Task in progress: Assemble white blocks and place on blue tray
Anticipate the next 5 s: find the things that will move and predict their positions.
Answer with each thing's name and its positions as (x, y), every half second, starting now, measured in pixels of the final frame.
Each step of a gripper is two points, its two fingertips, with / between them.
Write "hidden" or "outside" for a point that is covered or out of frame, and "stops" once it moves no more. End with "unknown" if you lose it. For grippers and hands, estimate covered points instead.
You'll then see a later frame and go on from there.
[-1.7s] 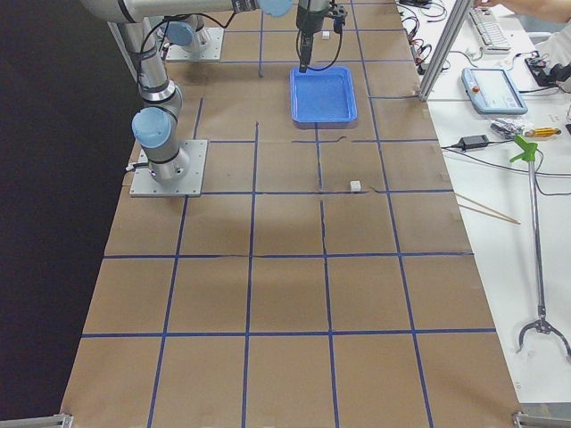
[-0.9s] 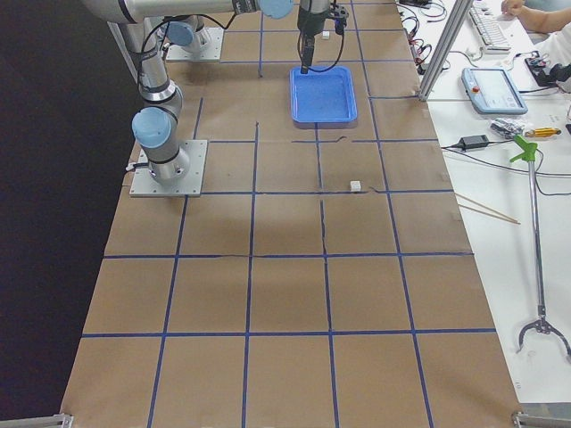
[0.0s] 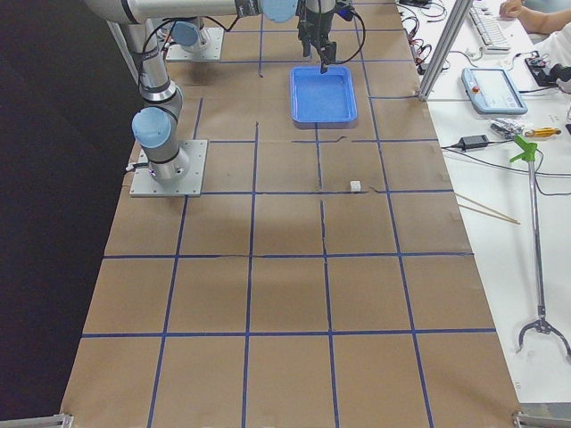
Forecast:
small white block: hidden hidden hidden (326, 35) (326, 35) (327, 35) (324, 47) (319, 62) (315, 77) (315, 85) (318, 90)
left gripper: outside outside outside (326, 38)/(326, 31) (326, 38)/(326, 32) (327, 38)/(327, 33) (323, 49)/(325, 45) (317, 63)/(322, 60) (311, 78)/(319, 76) (310, 85)/(320, 84) (313, 89)/(323, 88)
right gripper: (323, 72)/(306, 57) (344, 96)/(323, 86) (366, 120)/(340, 115) (387, 144)/(357, 145) (382, 161)/(353, 162) (373, 177)/(347, 177) (368, 182)/(347, 182) (365, 184)/(349, 184) (361, 186)/(350, 186) (363, 183)/(353, 183) (366, 178)/(356, 178)

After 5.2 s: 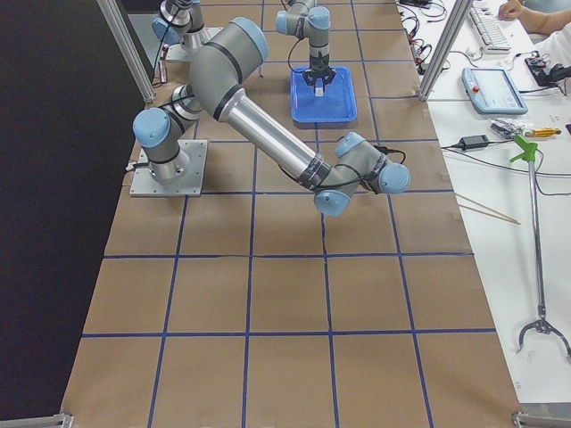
left gripper: (314, 90)/(324, 90) (310, 89)/(326, 89) (306, 88)/(327, 88) (298, 59)/(321, 59) (280, 17)/(305, 16) outside outside outside outside outside outside
right gripper: (367, 177)/(357, 177) (354, 162)/(344, 162) (341, 147)/(331, 147) (334, 129)/(324, 129) (326, 103)/(316, 103) (323, 97)/(314, 97) stops

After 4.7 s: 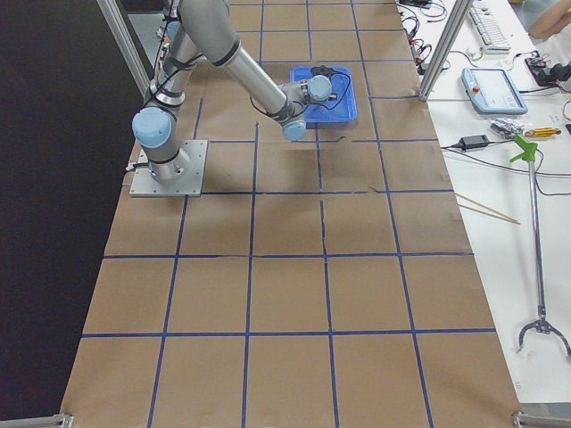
right gripper: (321, 94)/(312, 94) (321, 93)/(312, 93) (321, 92)/(312, 92) (321, 92)/(312, 92) (321, 92)/(312, 92) (321, 92)/(312, 92) (323, 92)/(311, 92) (326, 92)/(308, 91) (333, 89)/(311, 86) (334, 90)/(315, 80) (332, 92)/(318, 75)

